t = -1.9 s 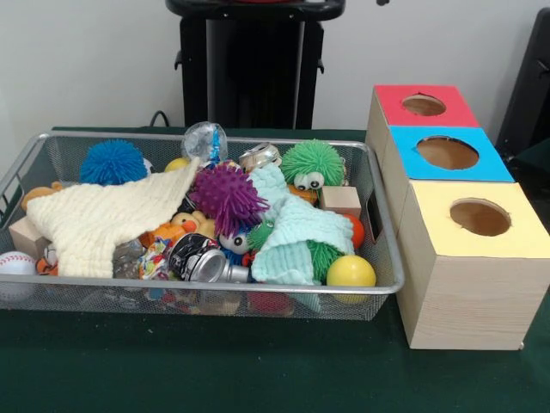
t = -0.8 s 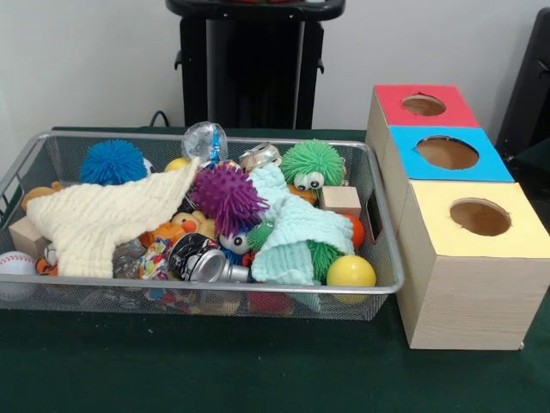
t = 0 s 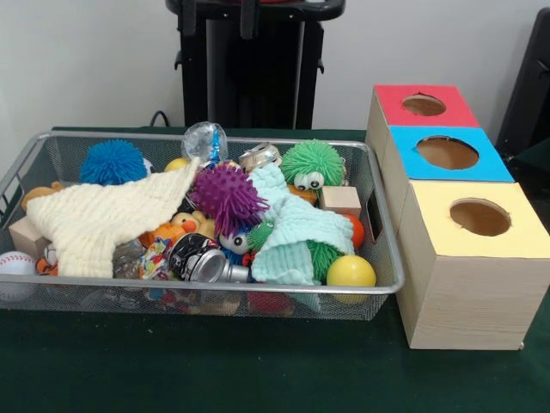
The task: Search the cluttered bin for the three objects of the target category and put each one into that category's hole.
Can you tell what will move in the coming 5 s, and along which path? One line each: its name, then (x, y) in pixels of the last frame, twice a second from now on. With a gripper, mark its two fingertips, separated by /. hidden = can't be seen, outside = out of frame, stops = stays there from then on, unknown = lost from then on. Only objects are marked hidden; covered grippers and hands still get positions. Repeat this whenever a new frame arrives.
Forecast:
gripper: (236, 37)/(191, 35) (266, 63)/(218, 61) (263, 103)/(217, 104) (193, 143)/(149, 145) (147, 177)/(107, 179) (175, 193)/(137, 197) (210, 190)/(174, 194) (217, 202)/(182, 208) (217, 223)/(181, 230) (203, 235)/(166, 242) (191, 241)/(153, 248)

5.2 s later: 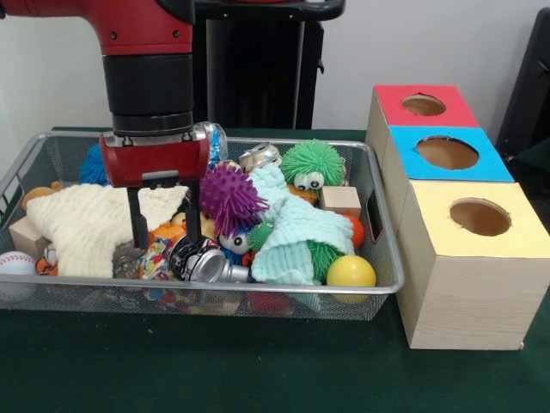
gripper: (187, 243)/(149, 249) (176, 246)/(139, 252) (164, 250)/(128, 255) (159, 253)/(124, 258) (167, 257)/(132, 263) (164, 265)/(143, 269) (161, 269)/(161, 269) (161, 222)/(161, 222) (172, 150)/(172, 150) (192, 178)/(192, 178) (190, 201)/(190, 201)

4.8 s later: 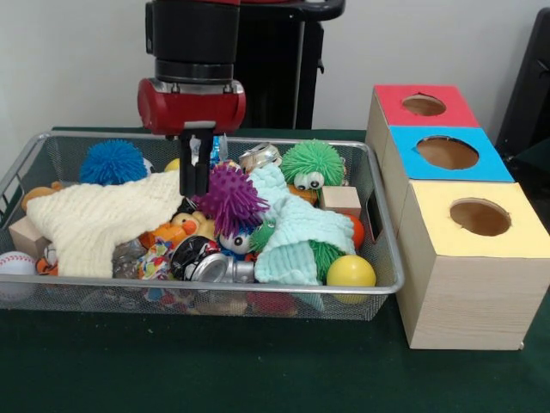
crushed black drink can: (199, 262) (199, 262) (199, 262) (199, 262) (199, 262) (199, 262) (199, 262) (204, 263) (197, 265) (194, 259) (200, 250)
gripper: (194, 194)/(194, 194) (168, 204)/(168, 204) (143, 216)/(143, 216) (170, 220)/(136, 226) (182, 229)/(147, 235) (171, 245)/(136, 251) (173, 252)/(138, 259) (190, 260)/(157, 267) (189, 264)/(156, 271) (158, 265)/(125, 272) (169, 275)/(138, 282)

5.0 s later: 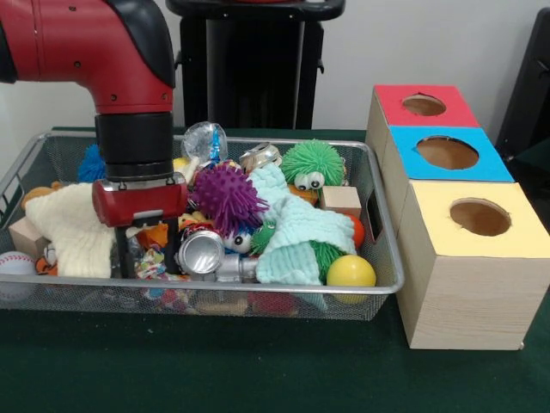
crumpled polka-dot wrapping paper: (159, 275) (169, 270) (180, 250) (200, 184) (256, 155) (341, 145) (403, 127) (439, 103) (439, 115) (430, 131) (437, 120)
crushed black drink can: (200, 250) (203, 246) (212, 238) (225, 241) stops
gripper: (166, 273)/(134, 281) (177, 277)/(153, 283) (171, 268)/(170, 268) (190, 189)/(189, 189) (235, 155)/(234, 155) (337, 146)/(336, 146) (389, 128)/(388, 128) (425, 103)/(424, 103) (430, 110)/(429, 110) (421, 129)/(420, 130) (421, 121)/(420, 121)

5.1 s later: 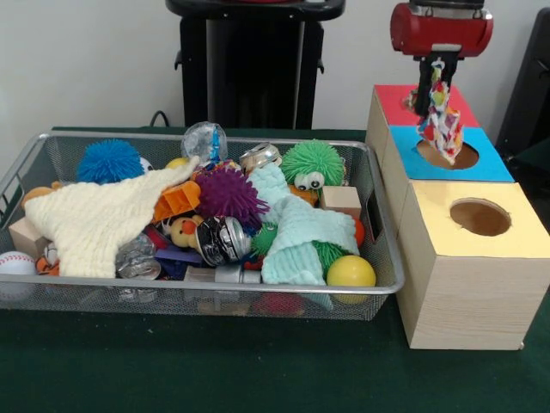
crumpled polka-dot wrapping paper: (439, 117) (468, 109) (458, 128) (437, 150) (441, 160) (464, 169) (478, 179) (465, 199) (471, 199) (492, 191) (496, 189)
gripper: (427, 114)/(426, 114) (457, 102)/(456, 102) (448, 125)/(448, 125) (425, 147)/(425, 147) (424, 156)/(424, 156) (452, 162)/(451, 162) (467, 170)/(467, 170) (454, 189)/(453, 189) (455, 193)/(454, 193) (481, 186)/(480, 186) (484, 185)/(484, 185)

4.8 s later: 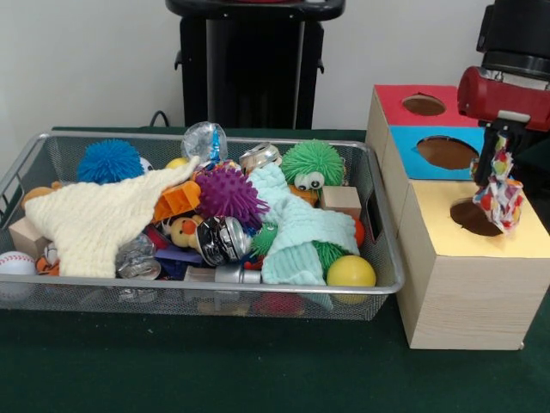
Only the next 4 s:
crumpled polka-dot wrapping paper: (498, 188) (491, 192) (486, 195) (486, 197) (484, 204) (480, 203) (481, 193) (478, 179) (479, 179)
gripper: (488, 183)/(487, 183) (476, 192)/(475, 192) (476, 192)/(475, 192) (476, 195)/(475, 194) (484, 210)/(461, 206) (481, 213)/(448, 206) (478, 203)/(446, 197) (473, 162)/(441, 156) (483, 147)/(450, 141)

